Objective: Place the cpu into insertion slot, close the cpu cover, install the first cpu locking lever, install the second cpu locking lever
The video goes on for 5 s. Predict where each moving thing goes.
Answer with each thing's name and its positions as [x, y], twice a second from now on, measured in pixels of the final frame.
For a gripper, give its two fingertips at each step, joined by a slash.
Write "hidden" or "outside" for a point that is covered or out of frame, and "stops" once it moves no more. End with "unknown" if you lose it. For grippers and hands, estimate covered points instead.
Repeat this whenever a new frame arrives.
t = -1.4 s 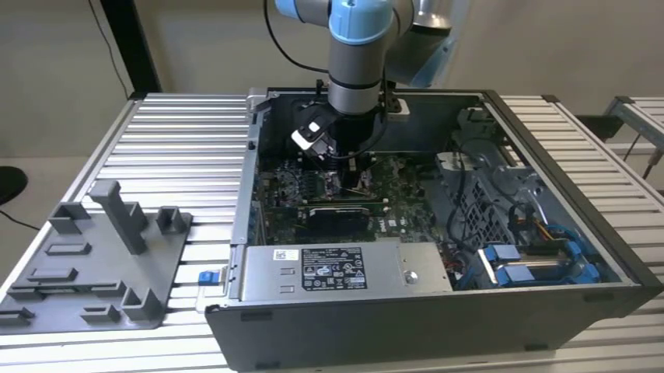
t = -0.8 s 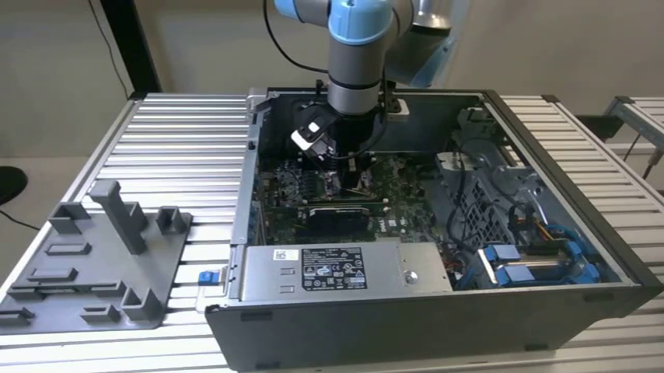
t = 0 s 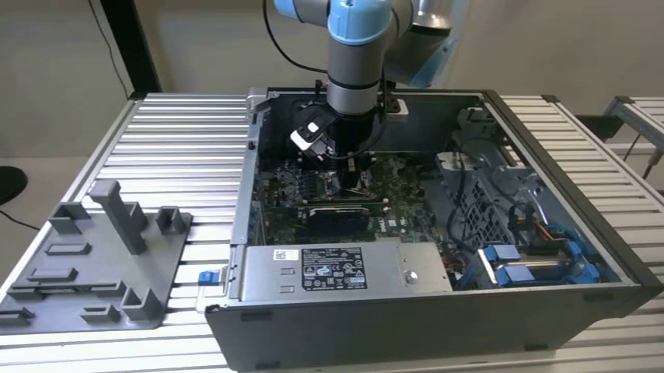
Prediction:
gripper: [342, 187]/[342, 187] [342, 187]/[342, 187] [343, 187]/[343, 187] [343, 188]/[343, 188] [342, 189]/[342, 189] [342, 189]/[342, 189] [342, 189]/[342, 189] [346, 201]/[340, 169] [346, 197]/[340, 166] [347, 188]/[341, 156] [348, 179]/[342, 147]

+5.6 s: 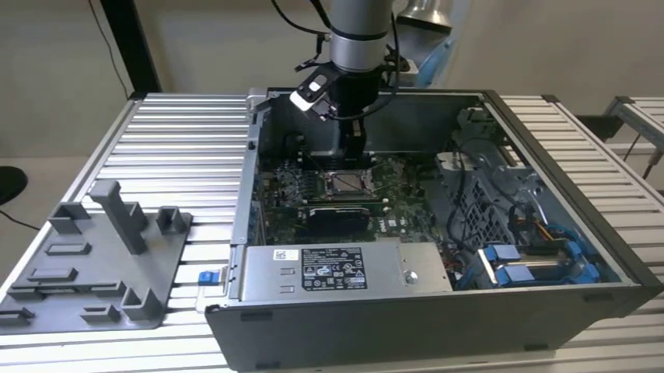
gripper: [349, 171]/[343, 140] [345, 160]/[345, 160] [345, 160]/[345, 160] [345, 160]/[345, 160] [345, 160]/[345, 160] [349, 161]/[349, 161] [360, 161]/[360, 161] [372, 161]/[372, 161] [384, 163]/[384, 163] [394, 164]/[394, 164] [400, 164]/[400, 164]

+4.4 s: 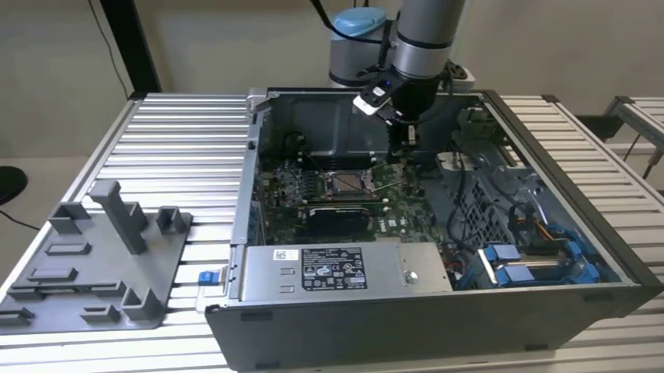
gripper: [392, 164]/[392, 164] [399, 164]/[399, 164] [409, 166]/[409, 166] [409, 167]/[409, 167] [410, 171]/[410, 171] [409, 175]/[409, 175] [408, 178]/[408, 178] [404, 179]/[404, 179] [399, 178]/[399, 178] [397, 175]/[397, 175] [397, 171]/[397, 171]

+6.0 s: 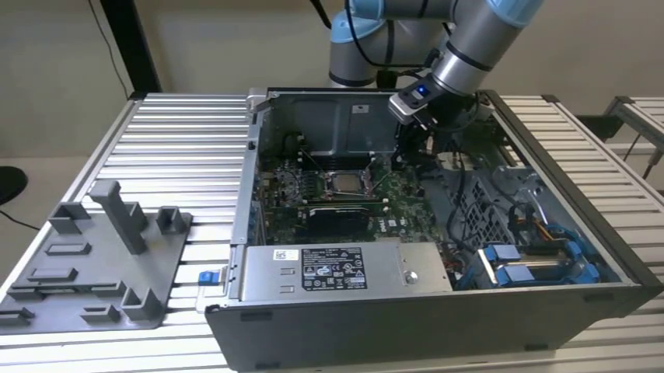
metal cpu socket cover: [379, 169] [376, 169] [373, 168] [370, 168] [366, 168] [362, 171] [358, 174] [354, 177] [350, 180] stops
gripper: [391, 170]/[391, 170] [387, 170]/[387, 170] [382, 170]/[382, 170] [376, 170]/[376, 170] [369, 170]/[369, 170] [364, 171]/[364, 171] [363, 171]/[363, 171] [352, 172]/[352, 172] [340, 174]/[340, 174] [329, 176]/[329, 176] [324, 175]/[324, 175]

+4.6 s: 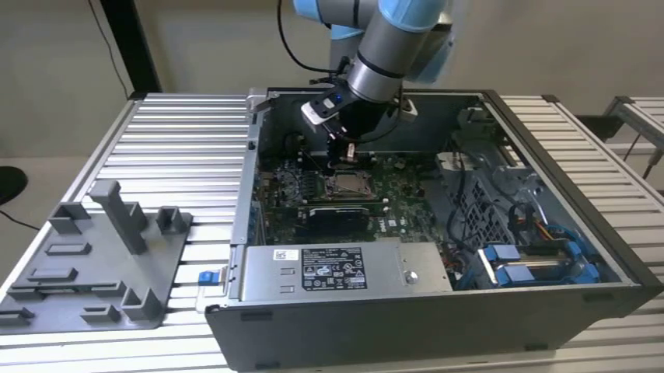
gripper: [327, 176]/[327, 176] [325, 175]/[325, 175] [328, 177]/[328, 177] [327, 180]/[327, 180] [327, 183]/[327, 183] [327, 179]/[327, 179] [327, 171]/[327, 171] [325, 168]/[325, 168] [321, 167]/[321, 167] [316, 167]/[316, 167] [308, 168]/[308, 168]

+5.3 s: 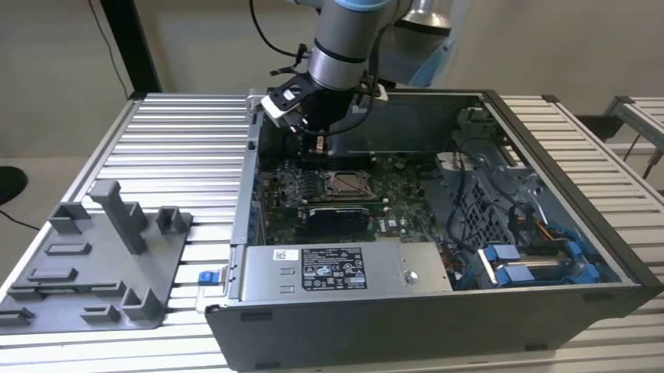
gripper: [301, 168]/[301, 168] [290, 168]/[290, 168] [287, 164]/[287, 164] [288, 160]/[288, 160] [288, 159]/[288, 159] [290, 159]/[290, 159] [290, 158]/[290, 158] [291, 157]/[291, 157] [293, 155]/[293, 155] [297, 153]/[297, 153] [301, 149]/[301, 149]

